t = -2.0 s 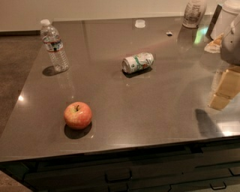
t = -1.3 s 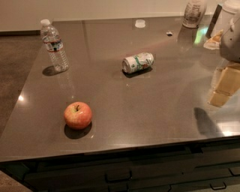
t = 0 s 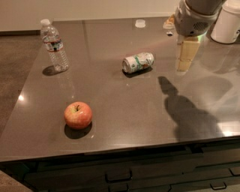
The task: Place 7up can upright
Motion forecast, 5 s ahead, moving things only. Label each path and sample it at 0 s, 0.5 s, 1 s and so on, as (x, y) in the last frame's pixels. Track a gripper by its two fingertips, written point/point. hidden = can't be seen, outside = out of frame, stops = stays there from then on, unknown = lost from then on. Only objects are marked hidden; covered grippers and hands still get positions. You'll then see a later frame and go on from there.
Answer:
white and green 7up can: (138, 63) (138, 63) (138, 63) (138, 63) (138, 63) (138, 63) (138, 63) (138, 63) (138, 59) (139, 53) (141, 47)
robot gripper with tan fingers: (181, 74)/(165, 27) (173, 72)/(155, 31) (165, 70)/(145, 34) (159, 72)/(140, 39) (156, 74)/(136, 43) (155, 75)/(134, 45) (152, 75)/(135, 50) (147, 69)/(140, 53) (148, 64)/(140, 49) (150, 57)/(138, 42) (153, 50)/(137, 36)

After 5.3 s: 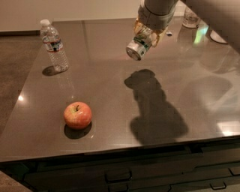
white and green 7up can: (141, 43) (138, 43) (137, 43) (139, 40) (140, 36) (138, 35) (136, 36) (135, 39) (134, 41) stops
robot gripper with tan fingers: (155, 45)/(136, 32) (151, 44)/(131, 31) (151, 44)/(130, 31) (151, 39)/(130, 30) (150, 32)/(130, 27) (148, 28)/(128, 26) (146, 29)/(127, 28) (144, 32)/(125, 32) (143, 34)/(125, 35) stops

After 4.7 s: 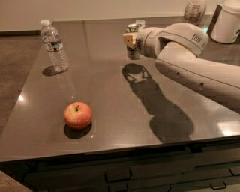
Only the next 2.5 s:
white and green 7up can: (134, 42) (134, 42) (132, 44) (130, 50) (128, 53) (128, 54)
robot gripper with tan fingers: (143, 36)/(125, 36) (143, 36)/(125, 37) (142, 39)/(123, 39) (139, 45)/(120, 46) (139, 49)/(119, 49) (140, 50)/(118, 51)

